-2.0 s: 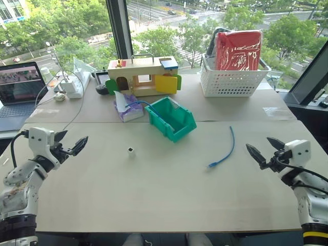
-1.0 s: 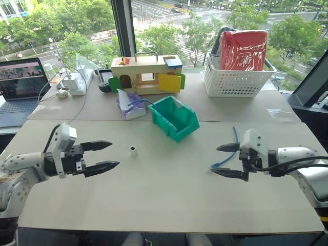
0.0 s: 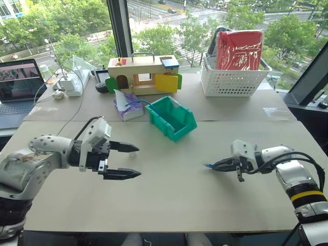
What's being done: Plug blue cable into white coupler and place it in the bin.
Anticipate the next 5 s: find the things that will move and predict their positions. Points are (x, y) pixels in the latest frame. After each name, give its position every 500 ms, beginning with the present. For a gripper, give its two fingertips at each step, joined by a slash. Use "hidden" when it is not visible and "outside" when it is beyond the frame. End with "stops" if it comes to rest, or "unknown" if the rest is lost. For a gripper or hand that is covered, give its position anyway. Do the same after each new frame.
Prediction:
blue cable: (234, 158) (199, 182) (190, 180) (190, 180) (191, 180) (219, 135) (226, 99) (235, 79) (243, 62) (242, 62) (244, 60)
left gripper: (139, 150)/(141, 174) (159, 166)/(161, 191) (160, 174)/(159, 199) (159, 173)/(160, 196) (162, 179)/(163, 186) (187, 145)/(189, 149) (197, 117)/(199, 121) (203, 103)/(206, 107) (208, 92)/(211, 97) stops
right gripper: (213, 165)/(212, 168) (176, 189)/(176, 192) (168, 183)/(167, 187) (171, 169)/(170, 189) (192, 147)/(188, 166) (251, 79)/(235, 92) (253, 70)/(239, 75) (229, 78)/(221, 82) (209, 84)/(205, 86) (214, 83)/(211, 86) (215, 83)/(212, 85)

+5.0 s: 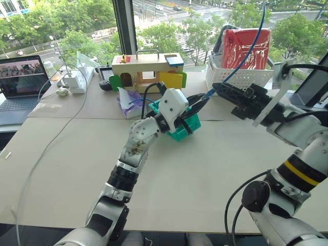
blue cable: (244, 60) (242, 61) (241, 61) (240, 60) (239, 58) (239, 56) (240, 57) (234, 81) (225, 116) (220, 139) (221, 140)
white coupler: hidden hidden hidden hidden hidden (132, 152) (132, 152) (148, 156) (176, 164) (193, 169) (193, 168)
left gripper: (206, 93)/(210, 98) (205, 93)/(209, 98) (204, 93)/(208, 98) (172, 103)/(180, 110) (140, 113)/(152, 123) (116, 127)/(131, 138) (127, 140)/(141, 151) (147, 150)/(155, 157) (177, 161)/(182, 168) (195, 168)/(198, 175) (195, 167)/(198, 174)
right gripper: (215, 83)/(212, 85) (211, 86)/(208, 88) (208, 89)/(205, 91) (208, 86)/(205, 89) (208, 84)/(205, 87) (208, 82)/(205, 85) (210, 83)/(207, 85) (208, 103)/(205, 106) (204, 135)/(201, 138) (204, 158)/(200, 161) (203, 158)/(200, 160)

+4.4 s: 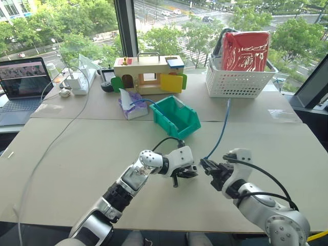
blue cable: (220, 138) (221, 140) (221, 141) (221, 142) (219, 142) (218, 143) (217, 143) (216, 143) (216, 143) (215, 144) (210, 147)
right gripper: (204, 158)/(200, 161) (203, 158)/(200, 161) (203, 158)/(199, 160) (202, 157)/(199, 160) (201, 158)/(197, 161) (199, 159)/(196, 162) (199, 160)/(195, 163) (199, 161)/(195, 164) (200, 163)/(196, 165) (199, 164)/(196, 166) (197, 166)/(193, 168)

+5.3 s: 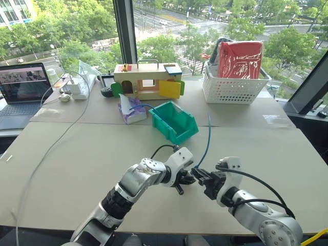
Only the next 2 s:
blue cable: (208, 149) (211, 142) (214, 136) (207, 122) (183, 96)
white coupler: (190, 174) (193, 168) (197, 162) (195, 149) (185, 126)
left gripper: (192, 173)/(196, 180) (177, 169)/(183, 180) (163, 166)/(170, 179) (151, 157)/(161, 172) (144, 142)/(158, 155)
right gripper: (195, 167)/(191, 170) (199, 160)/(195, 163) (203, 152)/(199, 155) (199, 137)/(196, 140) (184, 110)/(182, 113)

